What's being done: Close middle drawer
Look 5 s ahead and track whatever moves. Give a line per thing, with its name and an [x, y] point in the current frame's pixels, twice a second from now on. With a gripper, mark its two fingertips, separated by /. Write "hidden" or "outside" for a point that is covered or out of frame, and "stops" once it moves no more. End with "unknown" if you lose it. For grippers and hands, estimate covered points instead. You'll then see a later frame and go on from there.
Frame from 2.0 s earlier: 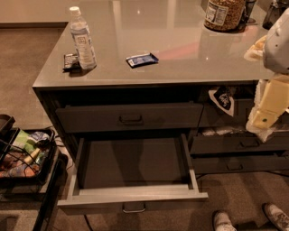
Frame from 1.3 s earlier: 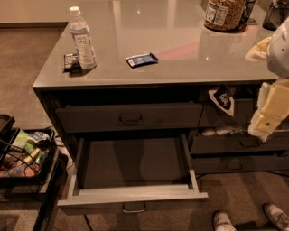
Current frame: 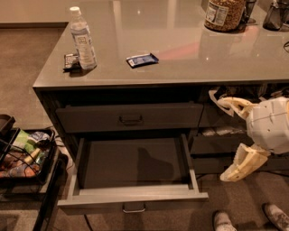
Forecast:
robot gripper: [219, 102]/[222, 178] [217, 105]/[220, 181] [203, 120]/[205, 189] [190, 137]/[188, 201] [185, 147]/[180, 208] [177, 156]/[183, 216] [171, 175]/[184, 229] [171, 176]/[185, 229] [173, 179]/[186, 229] [175, 191]/[184, 229] [170, 203]/[173, 228]

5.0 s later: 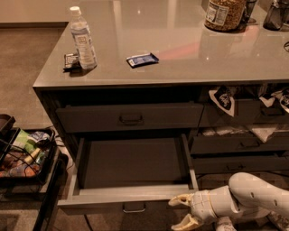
gray drawer with metal handle: [133, 174] [133, 174] [133, 174] [133, 174] [133, 174] [133, 173] [133, 168] [133, 165] [133, 160] [132, 155] [132, 151]
robot gripper: [170, 203]/[173, 228] [168, 210]/[169, 223] [166, 216]/[166, 218] [161, 218]/[161, 220] [162, 217]/[162, 220] [163, 209]/[163, 212] [162, 199]/[161, 201] [163, 194]/[163, 196] [164, 186]/[163, 188] [164, 176]/[163, 178] [164, 167]/[163, 169]

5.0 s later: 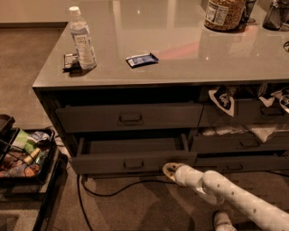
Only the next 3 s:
gray drawer with metal handle: [132, 151] [132, 147] [132, 142] stops
robot gripper: [164, 167]/[163, 169] [163, 159]/[162, 161] [160, 149]/[160, 151] [161, 150]/[160, 152] [162, 153]/[162, 155] [168, 162]/[167, 165] [174, 174]/[173, 176]

